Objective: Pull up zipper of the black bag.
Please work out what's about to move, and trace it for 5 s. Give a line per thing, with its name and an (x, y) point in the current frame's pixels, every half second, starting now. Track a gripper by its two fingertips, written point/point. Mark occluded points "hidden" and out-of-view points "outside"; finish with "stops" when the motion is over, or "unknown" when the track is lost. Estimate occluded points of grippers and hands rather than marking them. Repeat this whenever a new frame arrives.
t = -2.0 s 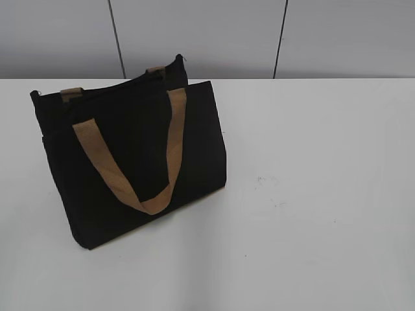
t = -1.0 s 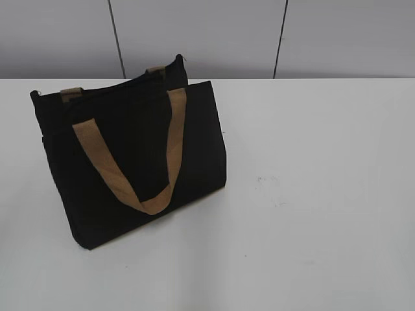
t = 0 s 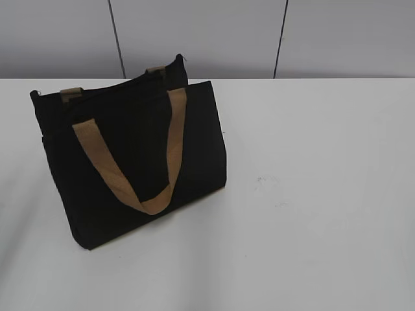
robot's left gripper: outside outside (13, 167)/(43, 170) (25, 192)/(52, 198) (48, 193)/(73, 200) (62, 206)/(86, 213) (65, 211)/(85, 217) (59, 203)/(83, 209) (65, 189)/(88, 194) (68, 178)/(88, 182) (72, 178)/(90, 183)

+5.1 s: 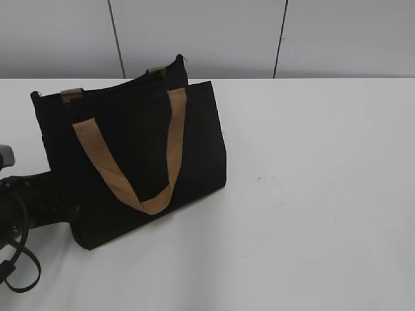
robot's left gripper: (72, 178)/(90, 183) (72, 184)/(90, 188) (80, 187)/(84, 188) (58, 184)/(59, 184) (12, 111)/(14, 111) (21, 82)/(23, 83) outside/(1, 73) outside outside outside/(0, 87) outside/(0, 88)
robot's right gripper: outside outside outside outside outside outside outside outside (253, 135)/(263, 102) (119, 87)/(125, 65) (64, 98)/(67, 80)

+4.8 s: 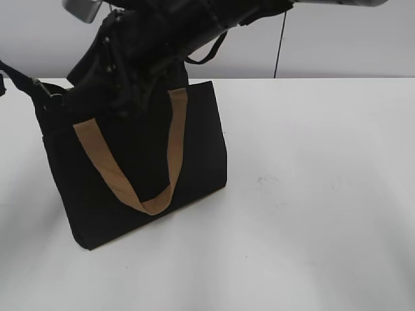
robot's left gripper: outside/(0, 88) outside/(0, 89) outside/(0, 89) outside/(0, 89) outside/(0, 88) outside/(0, 88) outside/(0, 88) outside/(0, 88) outside outside outside
robot's right gripper: (76, 97)/(80, 77) (63, 96)/(66, 79) (65, 94)/(69, 78) (65, 101)/(68, 85) (64, 100)/(67, 85) (63, 101)/(66, 85) (64, 107)/(68, 92) (62, 99)/(63, 95) (66, 97)/(66, 97) (69, 86)/(69, 86) (85, 94)/(85, 94)

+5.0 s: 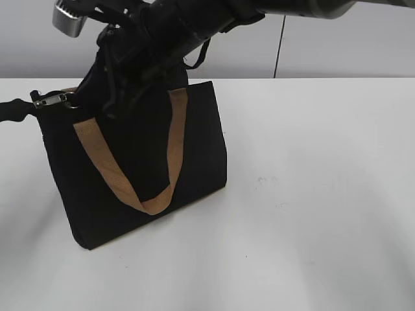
robot's right gripper: (86, 95)/(86, 95) (93, 95)/(93, 95) (101, 95)/(101, 95) (127, 83)/(127, 83) (169, 71)/(169, 71) (195, 63)/(195, 63) (195, 63)/(213, 52) (231, 87)/(252, 77) (350, 114)/(381, 94) outside outside

